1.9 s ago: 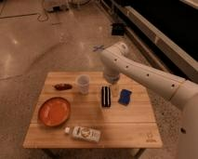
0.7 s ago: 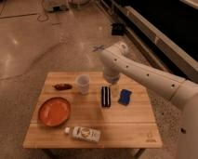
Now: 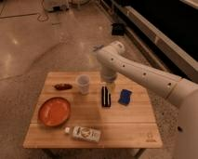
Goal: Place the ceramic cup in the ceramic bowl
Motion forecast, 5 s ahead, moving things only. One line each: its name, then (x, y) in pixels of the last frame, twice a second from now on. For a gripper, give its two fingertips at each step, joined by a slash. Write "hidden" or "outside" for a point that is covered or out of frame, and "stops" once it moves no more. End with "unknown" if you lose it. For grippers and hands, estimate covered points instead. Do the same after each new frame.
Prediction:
robot's right gripper: (109, 93)/(101, 82) (106, 92)/(100, 84) (100, 92)/(93, 84) (99, 92)/(91, 85) (95, 93)/(88, 86) (95, 95)/(87, 87) (94, 97)/(86, 90) (93, 98)/(84, 91) (91, 96)/(82, 89) (86, 99)/(77, 93) (85, 99)/(80, 95)

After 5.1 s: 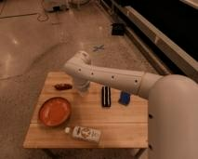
translucent white cup: (83, 84) (82, 85) (83, 86) (84, 87) (85, 88) (86, 88) (87, 89) (85, 90) (82, 91) (80, 92) (77, 93)
robot's right gripper: (84, 98)/(79, 94) (86, 98)/(76, 91) (92, 93)/(77, 83) (94, 93)/(79, 83) (96, 94)/(82, 85) (91, 93)/(85, 88) (92, 92)/(86, 88) (91, 93)/(86, 89) (88, 93)/(82, 89) (86, 97)/(80, 93) (83, 94)/(77, 91)

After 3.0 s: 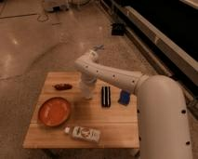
translucent white cup: (87, 89) (85, 90) (82, 91) (80, 92) (77, 93) (75, 94) (72, 94) (70, 95) (68, 96) (65, 97) (63, 98)
orange ceramic bowl: (54, 112) (54, 112) (53, 112) (53, 112) (52, 112) (52, 112) (51, 112) (51, 112) stops
robot's right gripper: (92, 92)/(86, 88) (91, 93)/(86, 89) (88, 93)/(82, 89) (86, 97)/(80, 93) (83, 94)/(77, 91) (82, 93)/(75, 90) (81, 94)/(74, 91) (79, 94)/(72, 91) (78, 96)/(70, 93) (77, 97)/(69, 95) (72, 99)/(64, 97)

